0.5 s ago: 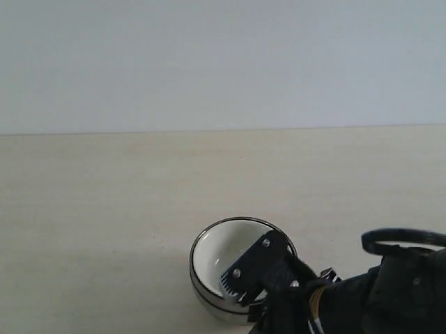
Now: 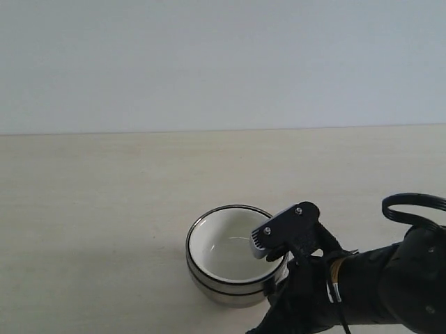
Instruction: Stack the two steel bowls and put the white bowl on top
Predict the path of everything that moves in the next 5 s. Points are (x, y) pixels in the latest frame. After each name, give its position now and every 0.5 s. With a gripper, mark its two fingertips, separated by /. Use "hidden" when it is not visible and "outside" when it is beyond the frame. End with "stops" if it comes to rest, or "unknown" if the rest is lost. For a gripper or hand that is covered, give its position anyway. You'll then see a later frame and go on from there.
white bowl: (237, 248) (229, 243) (222, 237) stops
steel bowl: (237, 253) (229, 247) (222, 241) stops
steel bowl: (236, 262) (229, 256) (222, 250) stops
robot's right gripper: (273, 303)/(274, 303) (255, 282)/(255, 282) (288, 214)/(288, 214) outside outside outside outside outside outside outside outside

